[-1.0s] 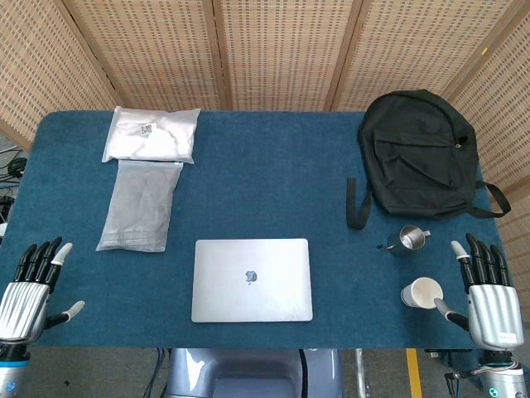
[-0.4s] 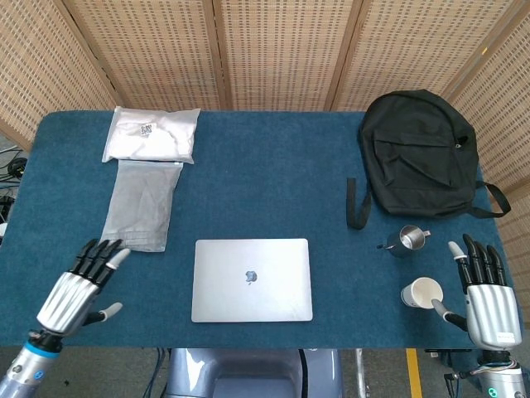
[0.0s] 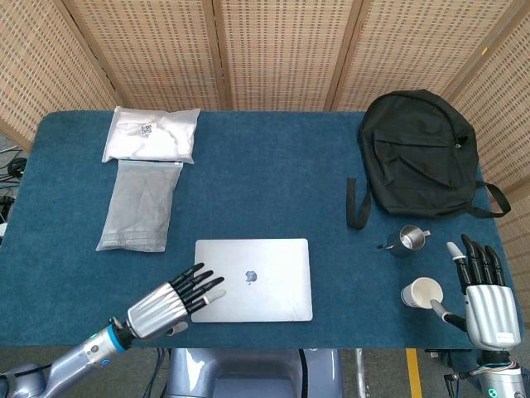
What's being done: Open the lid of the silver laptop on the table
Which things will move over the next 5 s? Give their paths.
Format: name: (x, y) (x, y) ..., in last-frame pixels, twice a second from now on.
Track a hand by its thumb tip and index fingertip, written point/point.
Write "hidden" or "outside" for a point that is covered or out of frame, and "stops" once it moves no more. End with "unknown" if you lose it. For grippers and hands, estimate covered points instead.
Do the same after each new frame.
silver laptop: (252, 280) (252, 280) (252, 280) (252, 280) (251, 278) (255, 269) (257, 251) (256, 239) (254, 237) stops
left hand: (186, 325)/(225, 292) (233, 333)/(276, 310) (254, 325)/(296, 303) (258, 323)/(299, 300) (260, 319)/(300, 296) (263, 313)/(300, 290) (267, 285)/(296, 255) (265, 261)/(289, 228) (263, 254)/(286, 221) (258, 251)/(281, 218) (256, 250)/(278, 217)
right hand: (431, 300)/(449, 243) (428, 302)/(443, 244) (427, 302)/(443, 244) (427, 302)/(442, 244) (426, 302)/(442, 244) (425, 302)/(441, 244) (423, 304)/(437, 244) (392, 300)/(391, 254) (347, 287)/(328, 262) (318, 278)/(299, 260) (304, 281)/(286, 265)

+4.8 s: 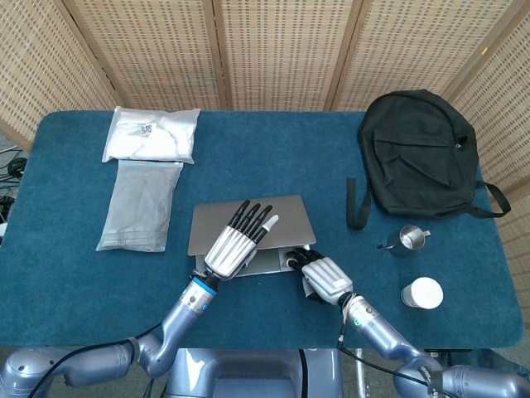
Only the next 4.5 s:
silver laptop: (252, 236) (252, 236) (252, 236) (251, 236) (250, 231) (249, 222) (248, 214) stops
left hand: (256, 250)/(277, 216) (257, 250)/(278, 217) (249, 250)/(272, 212) (239, 229)/(256, 188) (227, 202)/(241, 161) (218, 181)/(228, 139) (211, 167)/(218, 122) (208, 159)/(214, 114) (207, 158)/(215, 109) (167, 185)/(158, 118)
right hand: (304, 279)/(287, 262) (303, 284)/(286, 269) (307, 283)/(289, 269) (310, 283)/(291, 269) (311, 283)/(292, 269) (310, 282)/(292, 268) (311, 281)/(292, 267) (313, 279)/(295, 266) (320, 266)/(301, 249) (369, 248)/(365, 200)

